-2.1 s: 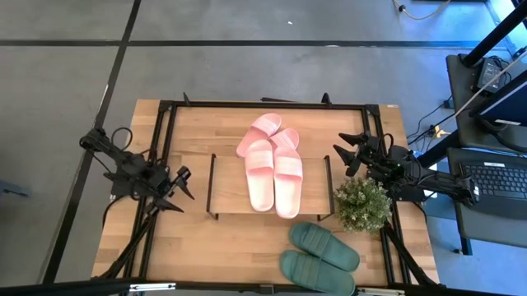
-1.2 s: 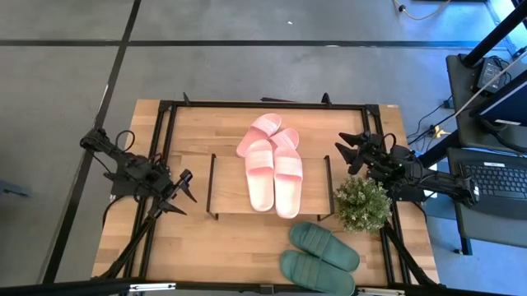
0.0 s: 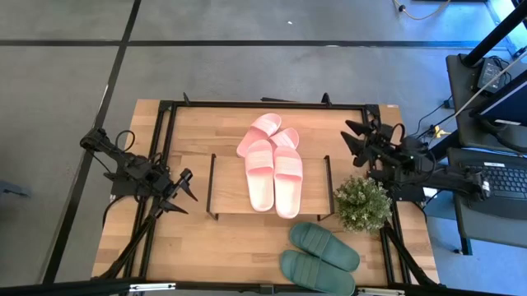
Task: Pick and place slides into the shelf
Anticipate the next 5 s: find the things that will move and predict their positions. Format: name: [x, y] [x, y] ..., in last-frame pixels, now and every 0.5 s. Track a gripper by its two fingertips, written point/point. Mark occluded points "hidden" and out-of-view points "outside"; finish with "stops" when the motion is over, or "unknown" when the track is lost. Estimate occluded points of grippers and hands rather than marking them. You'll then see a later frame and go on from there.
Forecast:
robot's right gripper: [341, 132]/[345, 121] [328, 112]/[337, 104] [298, 106]/[305, 100] [295, 112]/[302, 110] [289, 122]/[296, 120] [289, 128]/[297, 125] [288, 134]/[297, 131] [284, 137]/[292, 133] [282, 142]/[291, 139] stops

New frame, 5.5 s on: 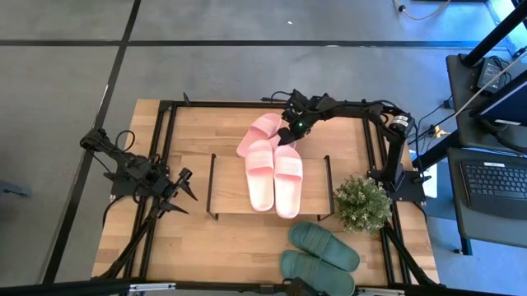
pink slide sandal: [277, 149] [277, 149] [278, 149] [284, 149] [290, 149] [296, 150] stops
robot's right gripper: [278, 146]/[285, 143] [276, 148]/[283, 145] [279, 148]/[281, 147] [281, 148]/[281, 148] [296, 154]/[296, 154] [301, 150]/[301, 150] [302, 149]/[302, 149] [301, 158]/[301, 158] [302, 164]/[301, 164] [302, 160]/[302, 159] [303, 163]/[302, 156]

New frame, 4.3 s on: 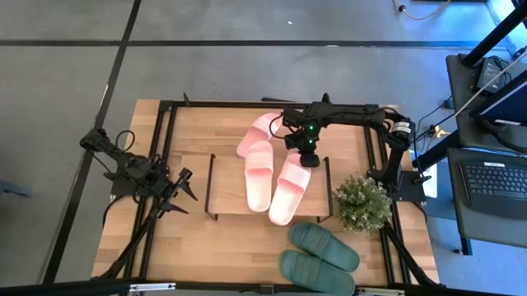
pink slide sandal: [291, 188] [291, 186] [291, 187] [288, 181] [283, 177] [282, 175] stops
robot's right gripper: [301, 163]/[301, 162] [303, 162]/[302, 156] [302, 161]/[302, 154] [291, 149]/[290, 141] [284, 143]/[283, 135] stops

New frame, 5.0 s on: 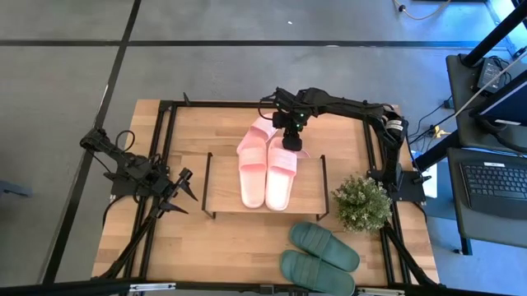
robot's right gripper: [284, 142]/[285, 134] [286, 141]/[286, 133] [288, 137]/[288, 128] [288, 137]/[288, 128] [288, 138]/[288, 129] [287, 135]/[287, 125] [287, 134]/[286, 125] [286, 135]/[285, 125] [287, 133]/[286, 124] stops

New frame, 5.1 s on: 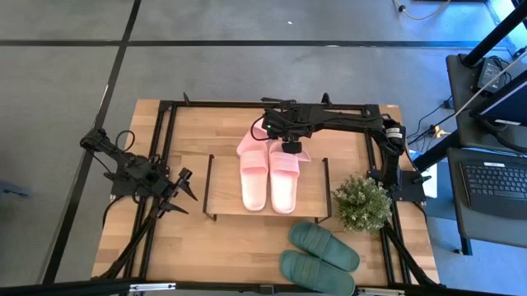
pink slide sandal: [284, 176] [284, 176] [282, 175] [285, 176] [288, 173] [291, 168] [292, 166] [287, 174] [282, 165] [284, 156] [281, 158]
robot's right gripper: [286, 131]/[285, 121] [286, 131]/[285, 121] [283, 130]/[283, 120] [289, 127]/[288, 117] [292, 130]/[292, 120] [299, 138]/[298, 128] [298, 122]/[297, 111] [294, 129]/[292, 119] [277, 117]/[278, 106] [281, 123]/[282, 112] [286, 138]/[286, 127]

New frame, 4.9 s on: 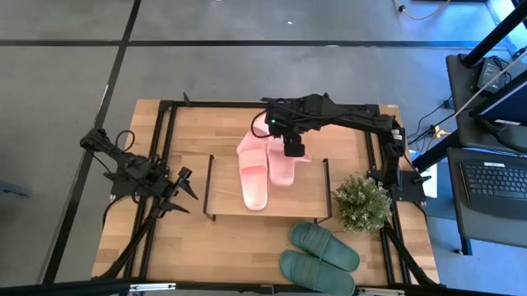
robot's right gripper: [286, 137]/[286, 126] [286, 143]/[285, 132] [278, 140]/[278, 129] [284, 146]/[284, 136] [280, 162]/[281, 154] [279, 169]/[280, 159] [277, 173]/[281, 154] [284, 172]/[287, 154] [280, 167]/[282, 152] [282, 160]/[282, 156] [286, 150]/[288, 146]

